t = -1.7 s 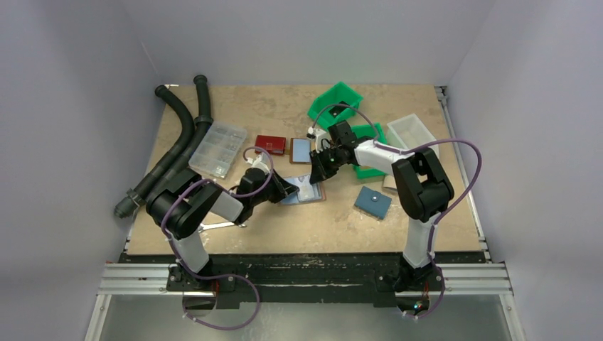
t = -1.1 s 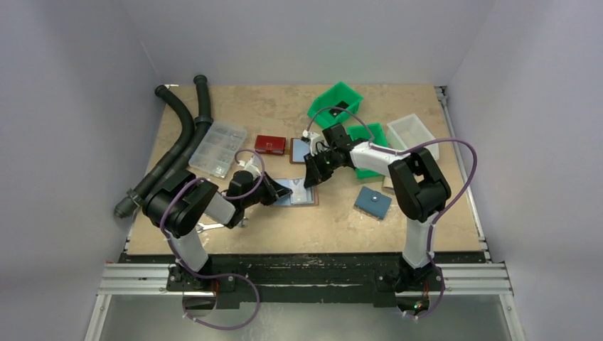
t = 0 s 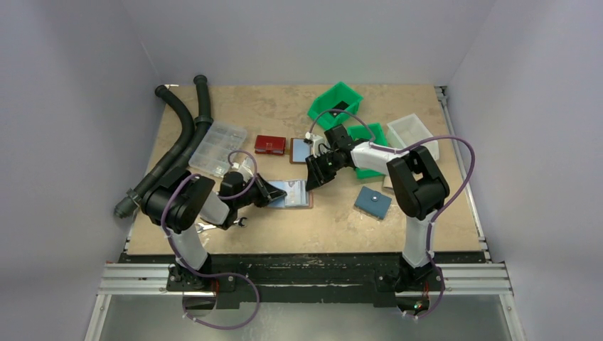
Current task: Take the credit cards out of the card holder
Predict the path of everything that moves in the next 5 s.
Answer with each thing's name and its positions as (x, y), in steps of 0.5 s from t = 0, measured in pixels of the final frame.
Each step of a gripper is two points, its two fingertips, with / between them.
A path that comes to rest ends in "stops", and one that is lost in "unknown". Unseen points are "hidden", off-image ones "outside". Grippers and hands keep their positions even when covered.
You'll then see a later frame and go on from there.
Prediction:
white credit card: (295, 193) (294, 193) (294, 193) (294, 194) (295, 194) (286, 194) (278, 193) stops
left gripper: (286, 193)/(285, 195) (285, 195)/(285, 197) (285, 196)/(284, 199) (288, 193)/(286, 197) (289, 194)/(288, 197) (279, 194)/(278, 196) (270, 189)/(269, 192) stops
right gripper: (306, 189)/(311, 188) (306, 190)/(311, 188) (305, 190)/(311, 188) (305, 190)/(311, 188) (306, 191)/(312, 189) (307, 191)/(313, 189) (309, 194)/(317, 190) (308, 199)/(324, 193) (306, 203)/(327, 196) (306, 203)/(326, 195) (295, 193)/(315, 186)

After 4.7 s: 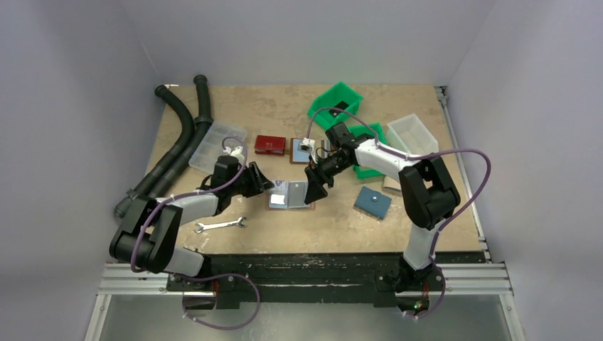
white credit card: (279, 193) (279, 193) (279, 193) (279, 193) (280, 191) (285, 181) (294, 168) (337, 144) (405, 138) (427, 133) (419, 148)
left gripper: (274, 184)/(269, 189) (266, 189)/(262, 194) (274, 197)/(271, 200) (278, 198)/(276, 201) (281, 196)/(278, 200) (279, 187)/(272, 195) (278, 175)/(265, 187) (287, 147)/(274, 160) (274, 146)/(268, 158) (266, 144)/(261, 158) (266, 144)/(261, 158)
right gripper: (305, 203)/(326, 195) (285, 185)/(305, 178) (278, 192)/(296, 185) (279, 192)/(296, 185) (281, 184)/(291, 180) (287, 172)/(292, 171) (297, 160)/(300, 161) (341, 137)/(344, 141) (408, 129)/(413, 135) (432, 133)/(434, 140) (420, 133)/(427, 142)

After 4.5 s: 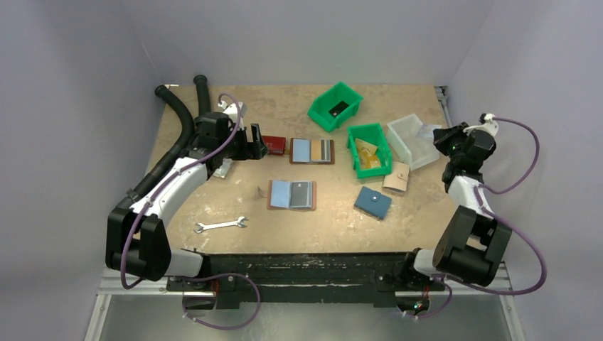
white credit card: (429, 133) (418, 150) (417, 152) (417, 152) (417, 152) hidden hidden hidden (417, 152) stops
left gripper: (266, 144)/(261, 158) (266, 144)/(261, 158) (270, 146)/(263, 160) (280, 156)/(271, 166) (287, 171)/(276, 178) (286, 181)/(275, 189) (286, 183)/(277, 190) (288, 181)/(282, 188) (299, 187)/(290, 193) (300, 191)/(292, 196) (298, 193)/(293, 196)
right gripper: (433, 133)/(435, 140) (419, 133)/(426, 142) (415, 131)/(423, 144) (395, 140)/(412, 158) (383, 145)/(394, 163) (363, 147)/(355, 166) (349, 155)/(342, 175) (337, 165)/(334, 181) (317, 185)/(322, 187) (311, 187)/(317, 188) (307, 188)/(313, 188)

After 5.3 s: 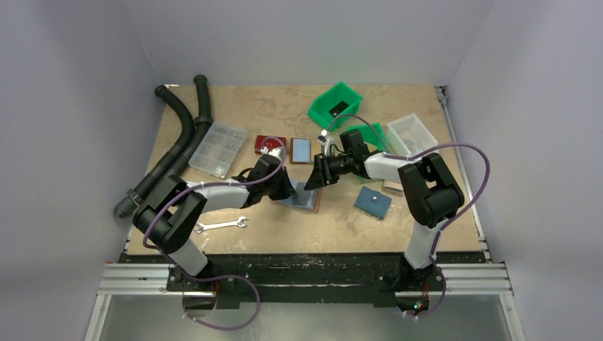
left gripper: (297, 194)/(294, 197) (297, 194)/(294, 197) (297, 193)/(294, 196) (297, 193)/(294, 196) (298, 195)/(293, 199) (302, 201)/(292, 207) (298, 204)/(289, 211) (296, 203)/(291, 208) stops

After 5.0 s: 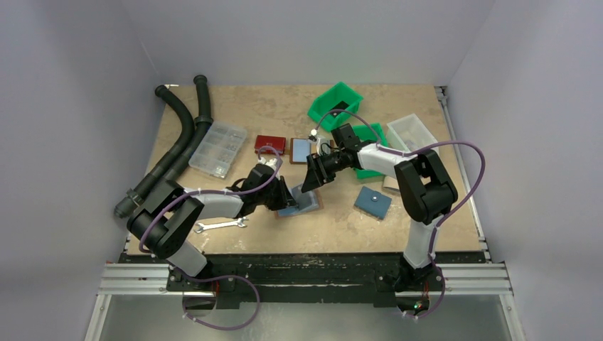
black credit card: (301, 198) (300, 197) (299, 196) (298, 194) (298, 194) (298, 195) (297, 197) (295, 198) (288, 202) stops
left gripper: (297, 202)/(293, 205) (296, 202)/(292, 205) (296, 202)/(292, 206) (298, 200)/(289, 207) (295, 194)/(284, 204) (296, 187)/(285, 200) (298, 185)/(286, 199) (296, 185)/(286, 200) (292, 190)/(283, 199) (287, 196)/(282, 201) (288, 195)/(283, 198)
right gripper: (301, 191)/(307, 190) (301, 191)/(307, 190) (300, 193)/(306, 193) (301, 194)/(305, 194) (301, 194)/(305, 194) (299, 194)/(304, 194) (296, 196)/(303, 196) (292, 203)/(301, 200) (292, 204)/(301, 201) (294, 202)/(301, 200) (297, 199)/(304, 197)

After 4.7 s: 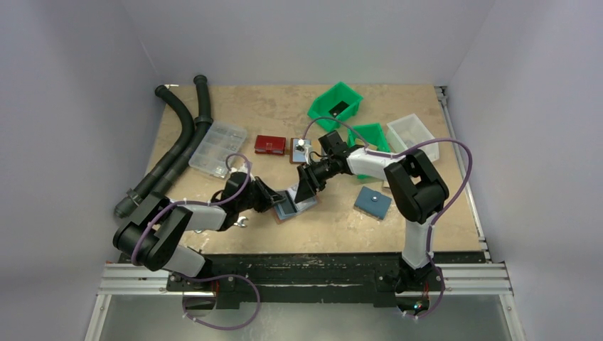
open brown card holder with blue sleeves: (294, 203) (296, 197) (295, 192) (297, 190) (298, 190) (295, 196) (286, 205) stops
black credit card: (287, 202) (291, 197) (296, 192) (299, 190) (300, 191) (303, 194) (312, 186) (325, 169) (331, 169) (335, 170) (332, 174)
left gripper: (285, 198)/(282, 202) (289, 193)/(284, 197) (293, 188)/(289, 192) (296, 186)/(290, 190) (296, 186)/(290, 191) (290, 191)/(285, 195) (280, 198)/(276, 203) (249, 160)/(269, 179) (285, 164)/(295, 181) (316, 168)/(320, 184) (328, 173)/(331, 189)
right gripper: (295, 202)/(301, 200) (298, 197)/(305, 196) (303, 190)/(308, 189) (304, 187)/(308, 187) (304, 187)/(308, 187) (307, 190)/(310, 190) (319, 182)/(322, 183) (332, 166)/(335, 169) (337, 167)/(339, 169) (341, 168)/(343, 170) (339, 172)/(341, 174)

